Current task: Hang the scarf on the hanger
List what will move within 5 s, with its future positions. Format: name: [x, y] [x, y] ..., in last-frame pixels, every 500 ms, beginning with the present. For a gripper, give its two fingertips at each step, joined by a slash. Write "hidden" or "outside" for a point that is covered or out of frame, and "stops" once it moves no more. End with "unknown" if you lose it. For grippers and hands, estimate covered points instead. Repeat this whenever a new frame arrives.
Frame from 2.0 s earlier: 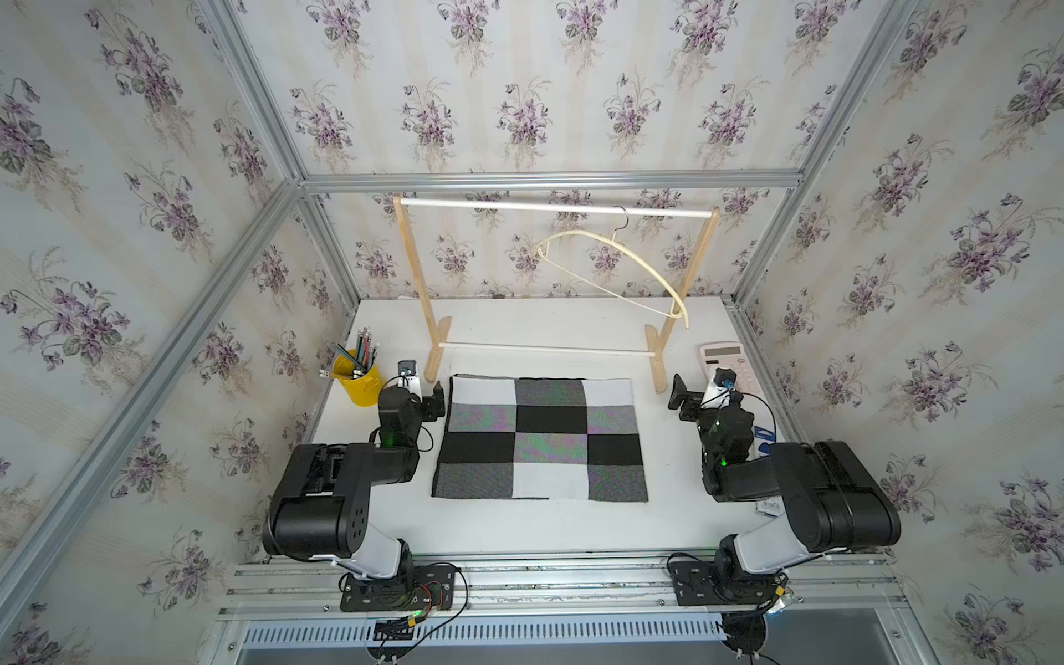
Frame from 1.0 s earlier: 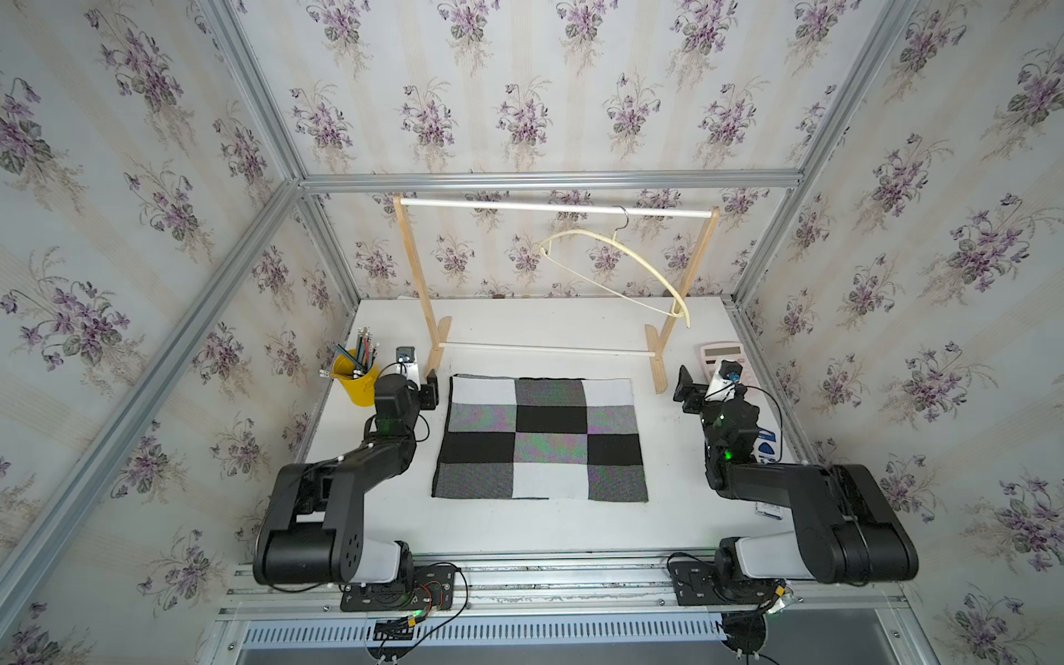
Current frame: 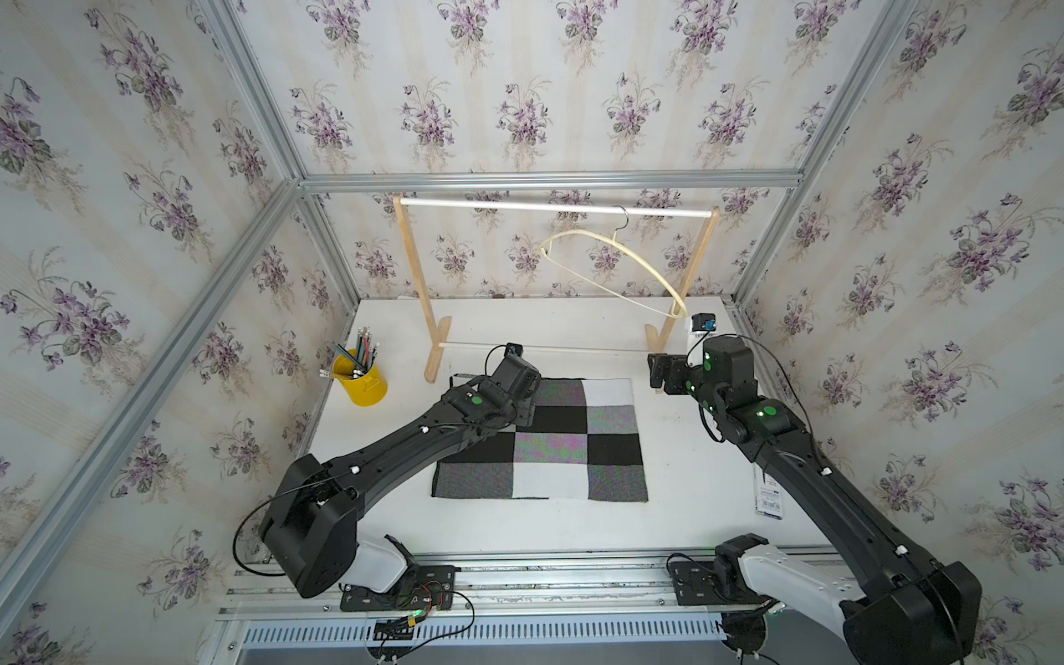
cream clothes hanger: [614, 273] [614, 273] [614, 273] [614, 273] [614, 274] [619, 276] [614, 273] [609, 270] [612, 257] [587, 283] [552, 313]
robot's left gripper: [496, 394]/[527, 401] [497, 395]/[530, 400] [490, 395]/[522, 399] [489, 395]/[521, 399] [487, 396]/[519, 399] [485, 394]/[518, 397] [484, 390]/[517, 394] [481, 361]/[516, 365] [477, 349]/[514, 354] [485, 328]/[526, 331] [509, 326]/[538, 326]
robot's right gripper: [649, 357]/[690, 357] [648, 290]/[694, 279] [637, 282]/[678, 266] [627, 295]/[662, 279] [626, 298]/[652, 286] [628, 294]/[645, 286] [627, 291]/[633, 288] [621, 289]/[626, 287] [624, 276]/[629, 274] [600, 309]/[605, 307] [568, 341]/[574, 339]

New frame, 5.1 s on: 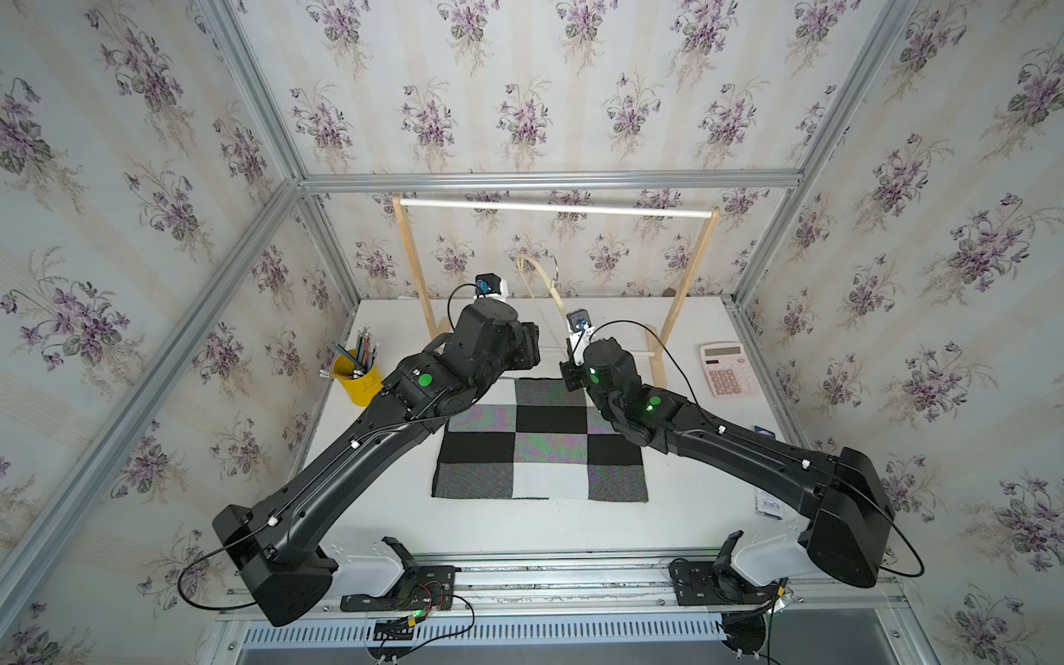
cream clothes hanger: [545, 319] [543, 327] [534, 340] [527, 345] [525, 348] stops
robot's left gripper: [504, 332]/[537, 329] [512, 323]/[551, 310] [509, 336]/[553, 319] [501, 335]/[542, 313] [508, 337]/[540, 319] [509, 334]/[534, 317] [508, 336]/[529, 321] [507, 335]/[537, 311] [511, 334]/[538, 312] [520, 330]/[521, 329] [516, 338]/[530, 328]
robot's right gripper: [568, 340]/[573, 338] [567, 351]/[572, 349] [550, 367]/[554, 364] [541, 371]/[546, 368] [538, 373]/[543, 370] [534, 376]/[539, 373] [539, 383]/[544, 380] stops

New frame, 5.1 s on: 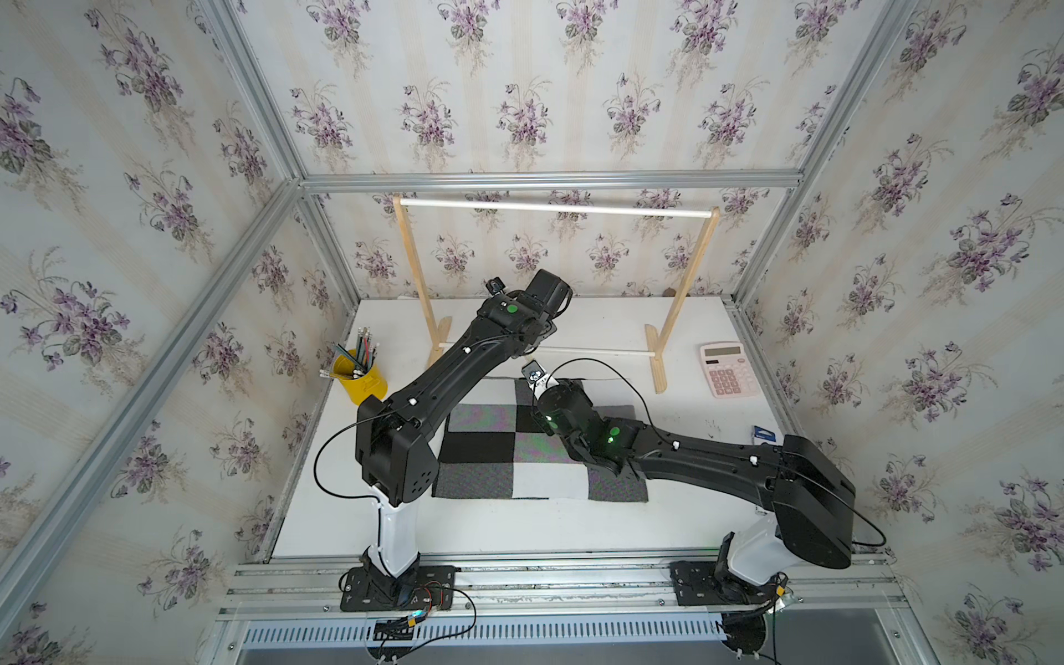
cream clothes hanger: [522, 354] [520, 352] [520, 352] [520, 354] [520, 354] [522, 353] [528, 348] [529, 353] [525, 370] [520, 400] [527, 402]
robot's left gripper: [514, 339]/[536, 324] [515, 337]/[541, 321] [515, 336]/[531, 326] [519, 343]/[523, 341] [523, 341]/[527, 339] [527, 336]/[531, 334] [525, 333]/[529, 332] [517, 334]/[521, 332] [508, 346]/[512, 345] [488, 389]/[492, 389] [499, 388]/[502, 388]
robot's right gripper: [543, 384]/[547, 381] [533, 370]/[538, 367] [534, 370]/[539, 367] [538, 376]/[542, 372] [540, 376]/[545, 372] [540, 373]/[545, 369] [537, 371]/[542, 368] [540, 355]/[579, 343] [565, 379]/[603, 365] [581, 402]/[612, 391] [523, 430]/[548, 410]

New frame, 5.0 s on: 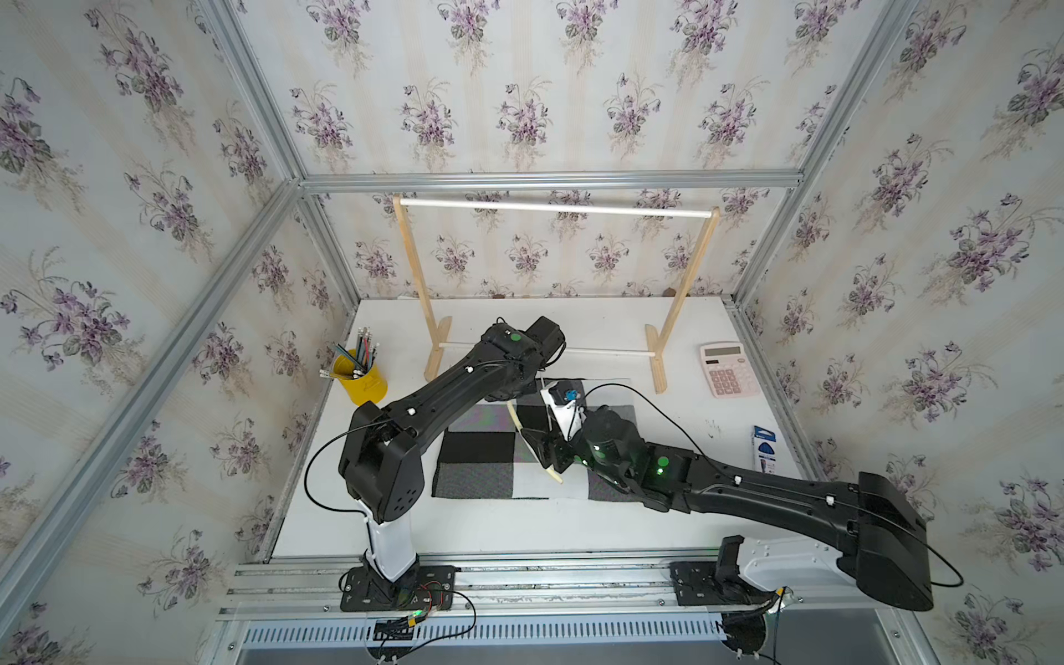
cream clothes hanger: [527, 402] [529, 402] [534, 398] [538, 393] [549, 391] [555, 390] [549, 394] [544, 394] [545, 393] [547, 392] [534, 399]
robot's left gripper: [499, 388]/[502, 388] [499, 389]/[502, 389] [502, 383]/[505, 383] [506, 382]/[527, 380] [507, 378]/[533, 375] [512, 374]/[541, 370] [511, 365]/[537, 357] [521, 357]/[536, 351] [526, 358]/[537, 353] [528, 355]/[533, 353] [518, 360]/[523, 358]
robot's right gripper: [523, 430]/[548, 410] [514, 432]/[540, 411] [521, 423]/[525, 419] [527, 421]/[531, 417] [533, 413]/[538, 410] [542, 412]/[547, 409] [538, 412]/[543, 410] [534, 413]/[539, 410] [535, 412]/[540, 410] [535, 412]/[539, 409] [516, 420]/[555, 398]

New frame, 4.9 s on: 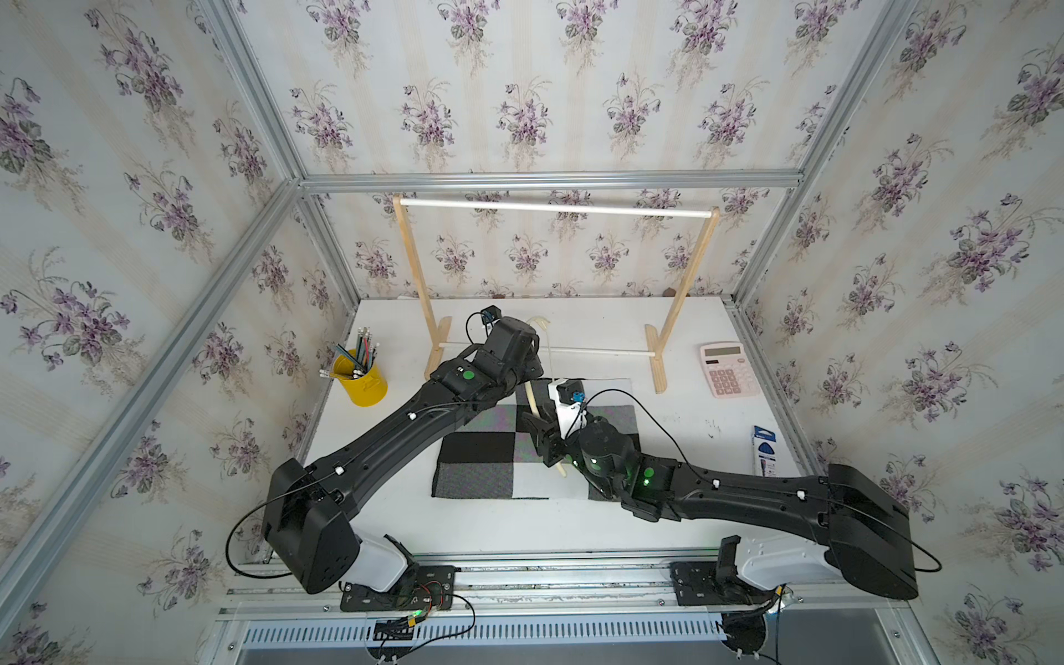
cream clothes hanger: [540, 394] [517, 414] [524, 436] [535, 440] [541, 442] [543, 447] stops
robot's left gripper: [524, 358]/[529, 356] [507, 374]/[512, 373] [513, 400]/[518, 399] [527, 403]/[532, 402] [533, 396]/[538, 396] [535, 407]/[541, 407] [537, 407]/[543, 407] stops
robot's right gripper: [524, 415]/[544, 404] [576, 421]/[612, 411] [606, 417]/[636, 419] [606, 424]/[637, 425] [626, 422]/[656, 430] [624, 439]/[651, 446] [622, 437]/[645, 443] [621, 443]/[639, 447] [624, 448]/[635, 451] [623, 448]/[626, 449] [579, 437]/[580, 437]

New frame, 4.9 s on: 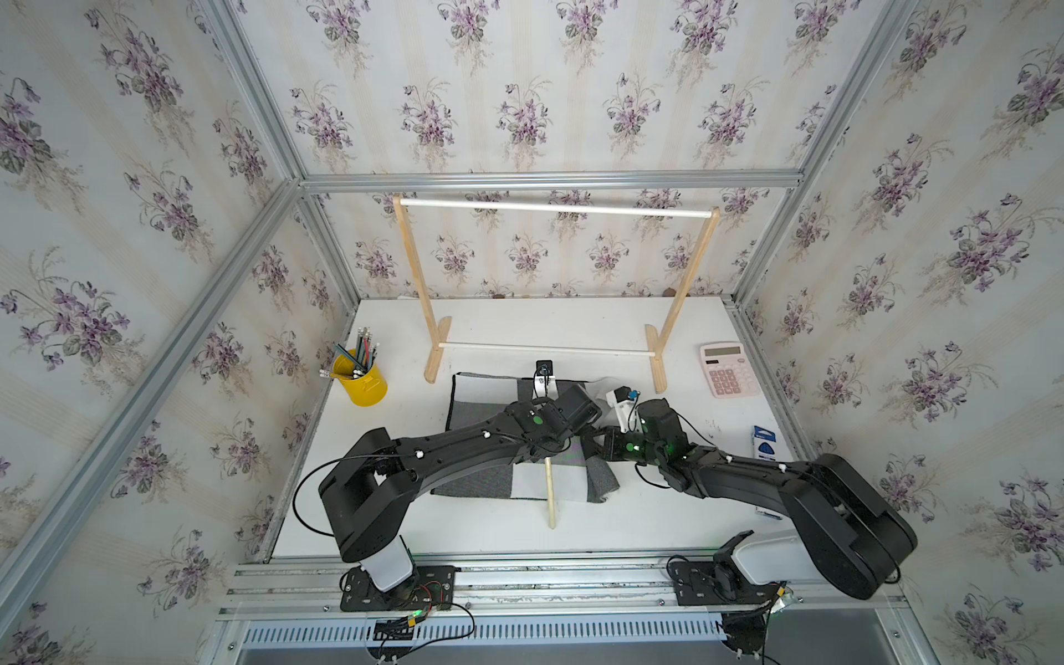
cream clothes hanger: [549, 449] [549, 449] [547, 449] [542, 447] [539, 446] [544, 442] [534, 449] [535, 449] [564, 445] [571, 436] [572, 429]
black, grey and white checked scarf: [530, 439] [512, 437] [507, 437] [507, 437] [506, 439] [517, 441] [520, 441] [520, 441] [535, 437] [544, 435] [549, 432]
robot's left gripper: [544, 409]/[549, 409] [546, 411]/[551, 411] [541, 411]/[547, 411] [532, 415]/[537, 414] [519, 419]/[524, 417] [511, 426]/[516, 425] [506, 433]/[509, 432] [509, 430]/[512, 429] [547, 419]/[551, 419] [553, 399]/[557, 399] [552, 392]/[556, 393]
robot's right gripper: [584, 438]/[586, 438] [545, 424]/[546, 424] [522, 432]/[523, 432] [519, 439]/[520, 439] [512, 446]/[514, 445] [519, 443]/[532, 440] [536, 442]/[537, 441] [571, 438]/[572, 438] [603, 448]/[604, 448] [594, 454]/[601, 451] [565, 460]/[577, 451]

